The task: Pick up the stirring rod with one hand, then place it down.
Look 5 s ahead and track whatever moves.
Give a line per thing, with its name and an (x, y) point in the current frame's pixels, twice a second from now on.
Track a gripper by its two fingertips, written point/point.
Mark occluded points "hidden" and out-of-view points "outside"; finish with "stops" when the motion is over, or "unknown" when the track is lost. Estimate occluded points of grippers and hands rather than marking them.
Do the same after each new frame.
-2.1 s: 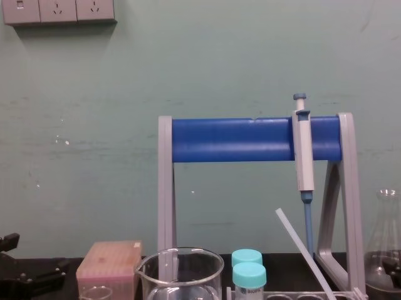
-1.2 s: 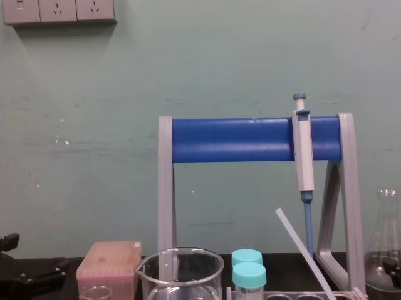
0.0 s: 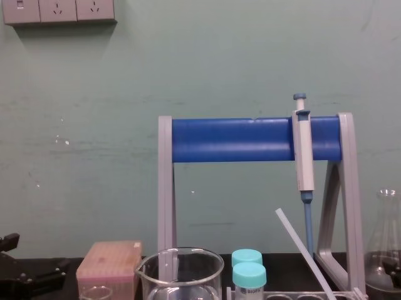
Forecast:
white stirring rod: (323, 284) (323, 284) (323, 284) (323, 284) (323, 284) (323, 284) (322, 284) (323, 251) (326, 196) (332, 156) (349, 171)
right black gripper: (383, 265)/(400, 235) (358, 221)/(400, 189) (316, 238)/(353, 209) (275, 255)/(305, 229) (267, 258)/(293, 235) (268, 258)/(291, 238) (275, 253)/(287, 242) (284, 216)/(291, 209) (292, 157)/(299, 151) (304, 114)/(311, 108) (323, 128)/(331, 123)

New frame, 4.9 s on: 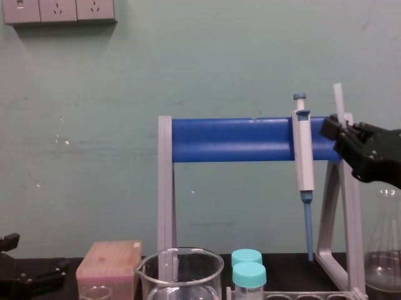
white stirring rod: (348, 170) (352, 176) (351, 174) (351, 174) (351, 174) (351, 174) (351, 174) (351, 174) (350, 178) (347, 191) (344, 207)
right black gripper: (323, 127)/(330, 122) (326, 132)/(335, 126) (325, 131)/(333, 125) (325, 130)/(333, 124) (325, 130)/(333, 124) (325, 130)/(333, 124) (325, 130)/(333, 124) (324, 131)/(332, 125) (323, 135)/(331, 129) (320, 149)/(328, 143) (317, 165)/(325, 159)

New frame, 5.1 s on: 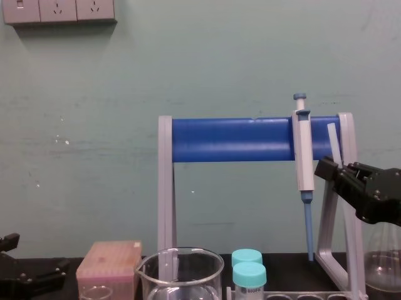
white stirring rod: (343, 210) (334, 235) (333, 259) (333, 263) (331, 269) (327, 277) (325, 283) stops
right black gripper: (316, 169)/(324, 163) (305, 193)/(312, 187) (303, 217)/(310, 211) (303, 221)/(309, 215) (299, 223)/(309, 215) (294, 224)/(310, 212) (289, 228)/(315, 209) (294, 217)/(325, 199) (363, 199)/(400, 182) (392, 286)/(400, 261) (392, 284)/(400, 259)

